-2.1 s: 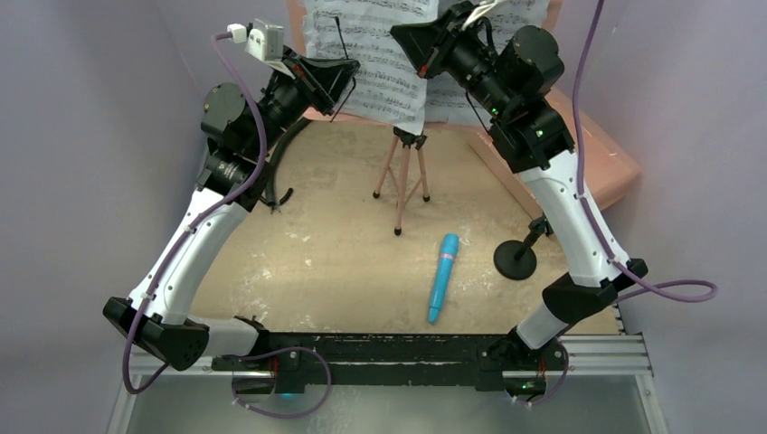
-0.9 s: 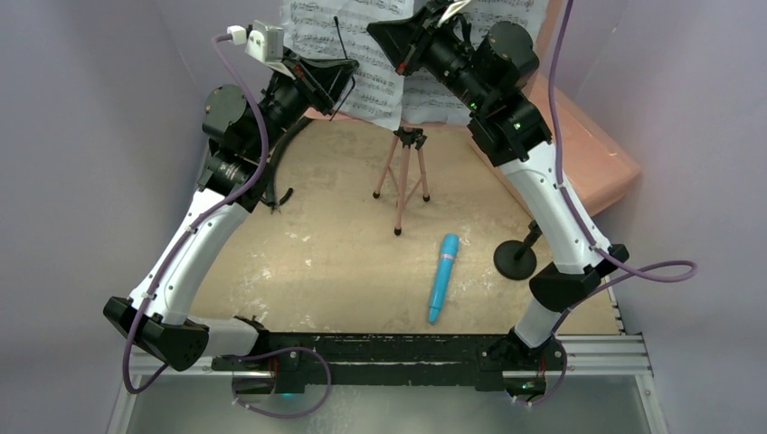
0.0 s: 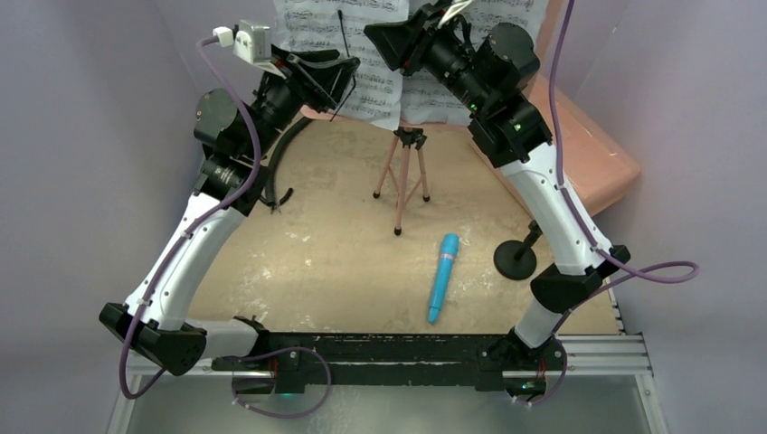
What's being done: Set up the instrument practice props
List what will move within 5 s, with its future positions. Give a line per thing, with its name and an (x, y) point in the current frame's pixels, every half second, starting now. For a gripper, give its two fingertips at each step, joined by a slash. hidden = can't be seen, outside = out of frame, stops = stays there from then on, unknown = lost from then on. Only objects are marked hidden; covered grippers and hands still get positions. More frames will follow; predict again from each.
robot's left gripper: (339, 51)/(354, 57) (327, 55)/(350, 65) (306, 94)/(338, 106) (289, 165)/(320, 167) (308, 208)/(337, 205) (316, 207)/(344, 203) stops
robot's right gripper: (365, 24)/(374, 20) (385, 21)/(404, 12) (415, 85)/(439, 65) (426, 167)/(450, 130) (432, 197)/(459, 176) (470, 197)/(501, 203) (483, 198)/(517, 206) (493, 185)/(523, 196) (521, 173)/(554, 191) (528, 202)/(555, 219) (538, 209)/(543, 212)

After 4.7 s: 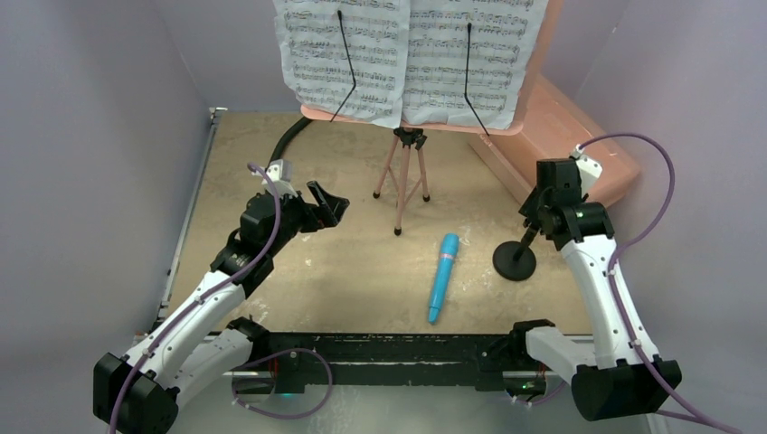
black microphone stand: (521, 251) (514, 245) (497, 228) (451, 242) (429, 247) (411, 251) (404, 255) stops
blue microphone: (442, 277) (442, 277) (441, 277) (436, 276) (433, 275) (433, 275) (439, 276) (445, 278) (451, 280) (457, 281) (461, 283)
robot's left gripper: (320, 205)/(346, 201) (320, 204)/(346, 199) (327, 198)/(352, 196) (337, 195)/(360, 197) (341, 195)/(363, 198) (344, 197)/(366, 200) (352, 200)/(373, 206) (391, 216)/(413, 237) (395, 214)/(422, 238) (412, 218)/(426, 233) (427, 222)/(432, 230)
robot's right gripper: (533, 206)/(549, 217) (538, 209)/(544, 212) (535, 178)/(540, 182) (487, 204)/(491, 207) (466, 207)/(470, 210) (446, 203)/(456, 211) (435, 198)/(453, 212) (440, 226)/(464, 235) (444, 239)/(469, 248) (451, 253)/(474, 262) (452, 254)/(475, 262)

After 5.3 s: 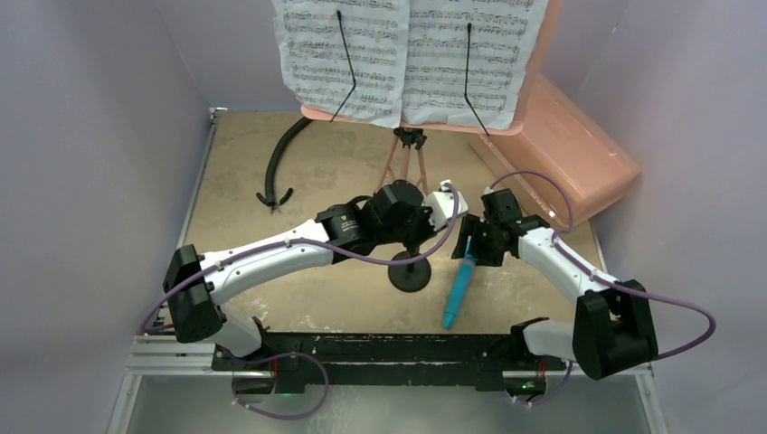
black microphone stand: (411, 257) (416, 258) (413, 273) stops
blue microphone: (461, 283) (466, 282) (465, 279) (470, 269) (481, 245) (493, 227) (497, 209) (493, 201) (491, 201) (491, 206) (491, 211)
robot's left gripper: (435, 230)/(436, 233) (438, 243)/(439, 247) (436, 254)/(437, 258) (438, 246)/(444, 266) (451, 219)/(467, 251) (457, 216)/(476, 247) (485, 232)/(490, 243) (486, 233)/(490, 243) (486, 232)/(490, 242) (481, 219)/(492, 246) (450, 187)/(468, 214)
robot's right gripper: (453, 255)/(475, 261) (456, 260)/(478, 266) (461, 257)/(475, 261) (463, 242)/(477, 244) (470, 226)/(485, 225) (491, 214)/(506, 206) (491, 201)/(506, 188) (478, 200)/(499, 181) (469, 197)/(484, 181) (473, 193)/(483, 183) (474, 206)/(485, 196)

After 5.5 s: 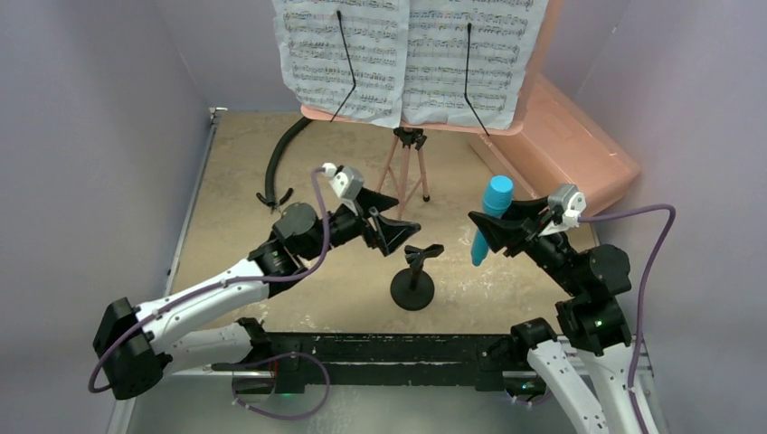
blue microphone: (491, 217) (482, 225) (475, 227) (470, 229) (467, 230) (464, 230) (463, 228) (459, 229) (456, 230) (453, 228) (447, 223)
robot's left gripper: (401, 202)/(418, 224) (371, 217)/(388, 247) (394, 234)/(404, 267) (408, 242)/(417, 277) (412, 236)/(422, 269) (418, 237)/(426, 267) (428, 247)/(430, 257) (428, 247)/(430, 258) (428, 246)/(430, 258) (427, 245)/(429, 257) (416, 225)/(427, 261)
robot's right gripper: (472, 210)/(483, 200) (465, 221)/(475, 210) (457, 225)/(466, 213) (452, 231)/(460, 218) (449, 233)/(457, 219) (447, 235)/(453, 220) (445, 235)/(451, 220) (443, 235)/(449, 221) (438, 238)/(443, 223) (437, 238)/(442, 223) (430, 248)/(444, 208)

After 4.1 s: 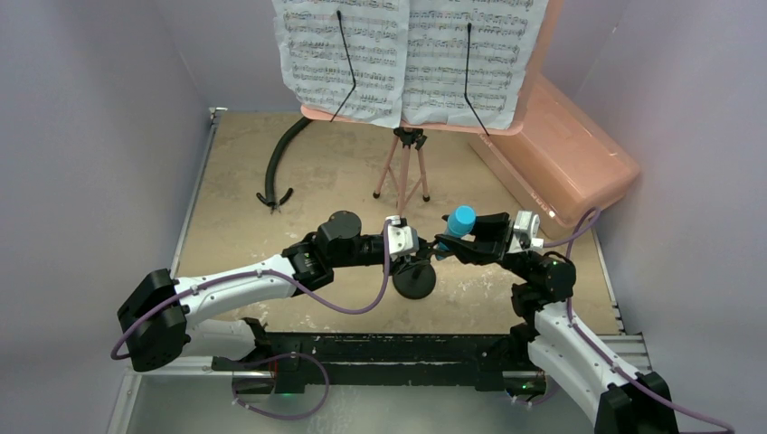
robot's left gripper: (428, 246)/(430, 258) (425, 242)/(429, 257) (413, 221)/(427, 257) (394, 211)/(414, 245) (364, 209)/(391, 235) (350, 214)/(381, 229) (321, 205)/(349, 211) (272, 200)/(302, 199) (260, 207)/(293, 207) (265, 216)/(297, 217) (270, 212)/(301, 215)
robot's right gripper: (438, 238)/(442, 224) (434, 240)/(442, 218) (431, 249)/(445, 210) (445, 249)/(467, 215) (460, 243)/(488, 227) (457, 226)/(485, 223) (468, 198)/(496, 200) (474, 206)/(507, 202) (473, 211)/(506, 203) (482, 206)/(516, 200) (481, 199)/(514, 194)

